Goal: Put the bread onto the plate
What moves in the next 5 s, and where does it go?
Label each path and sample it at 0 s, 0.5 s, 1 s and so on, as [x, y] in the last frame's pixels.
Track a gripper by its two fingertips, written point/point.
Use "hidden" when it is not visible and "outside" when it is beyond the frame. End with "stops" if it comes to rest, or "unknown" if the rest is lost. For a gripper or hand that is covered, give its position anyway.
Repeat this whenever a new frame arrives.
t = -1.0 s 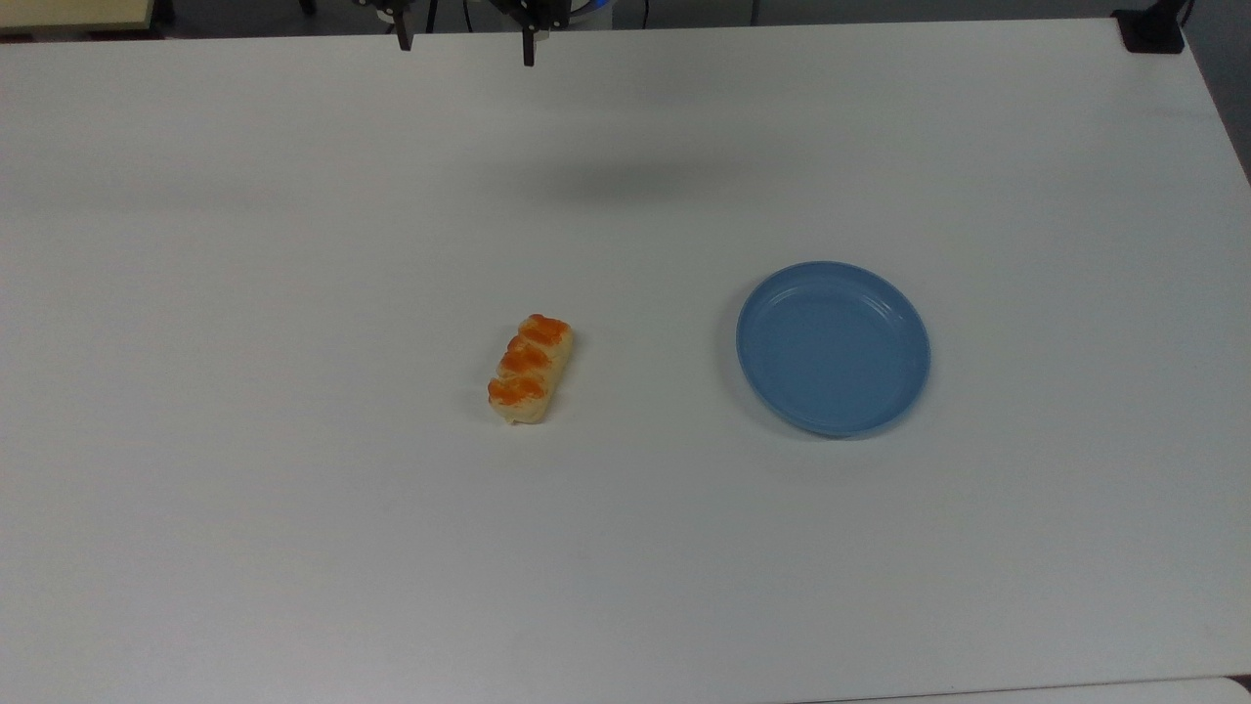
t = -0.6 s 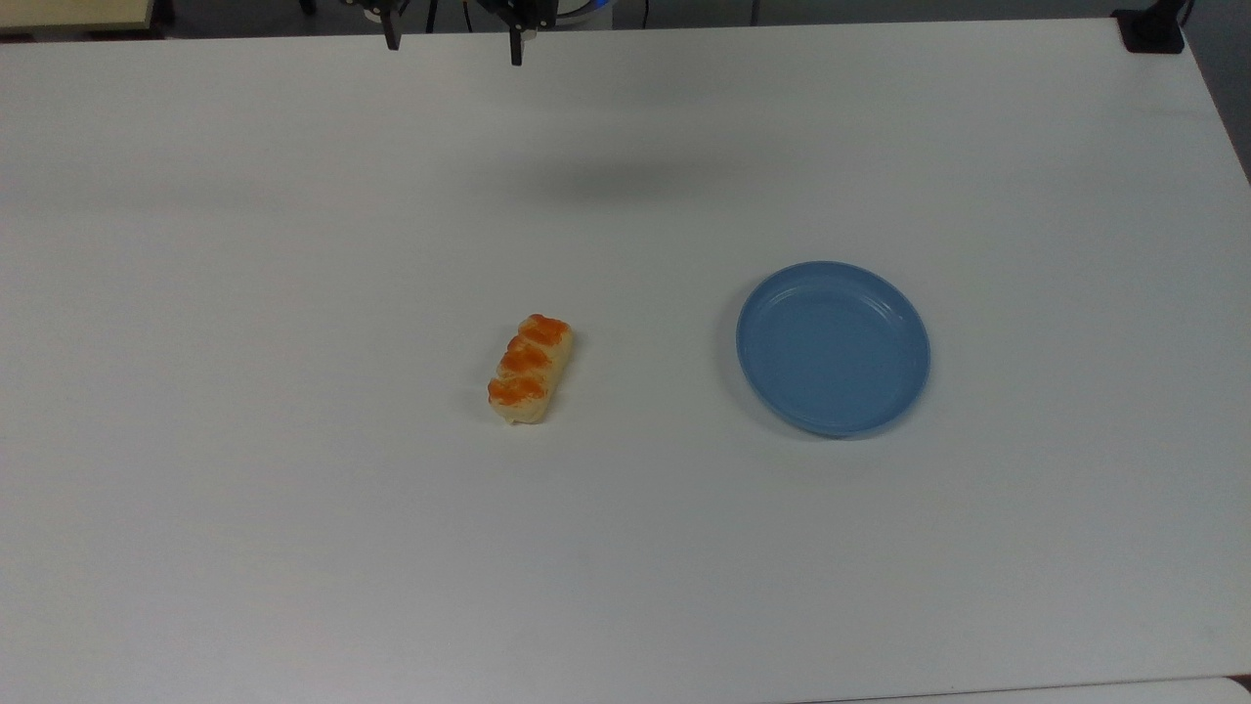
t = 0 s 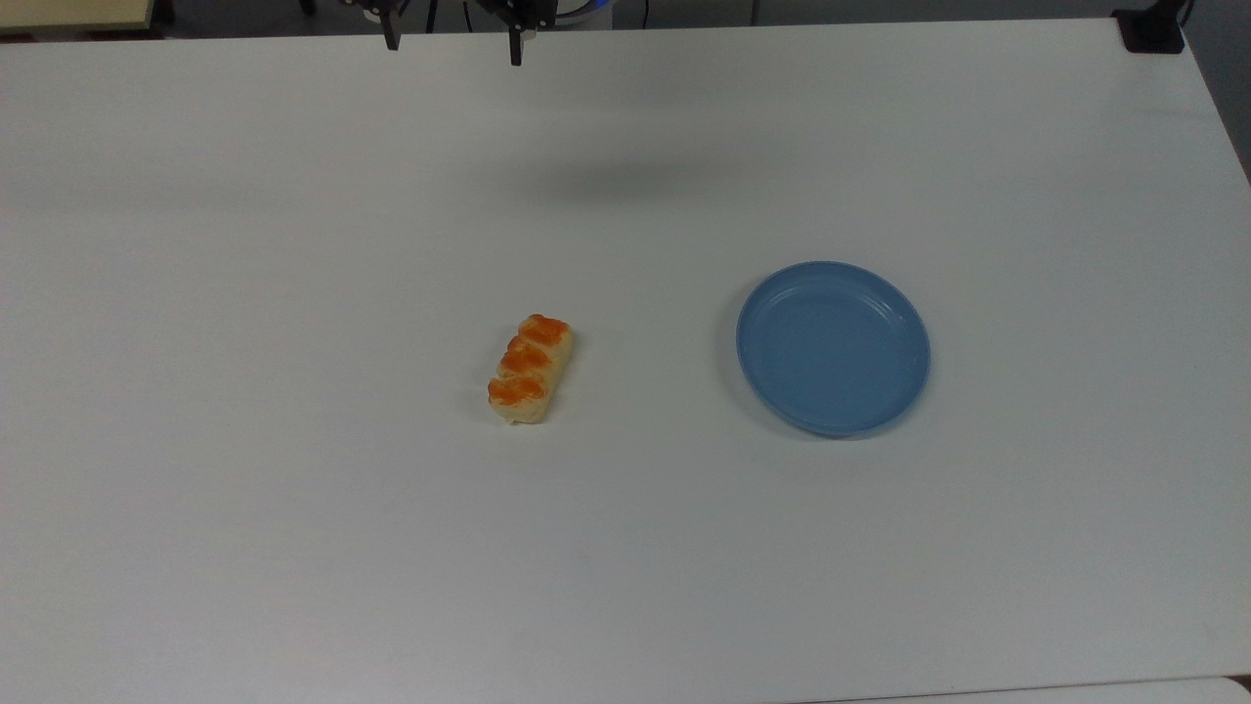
golden bread loaf: [530, 370] [530, 370] [530, 370] [530, 370] [529, 370] [528, 370] [585, 368] [733, 338] [837, 341] [839, 351] [844, 360]
gripper: [402, 44]/[512, 57] [407, 110]/[516, 122] [435, 245]/[527, 272] [472, 321]/[552, 355] [499, 347]/[573, 379] [503, 358]/[550, 378] [567, 361]/[605, 371] [709, 333]/[750, 337] [823, 340]/[864, 339] [824, 351]/[865, 350] [804, 346]/[886, 344]

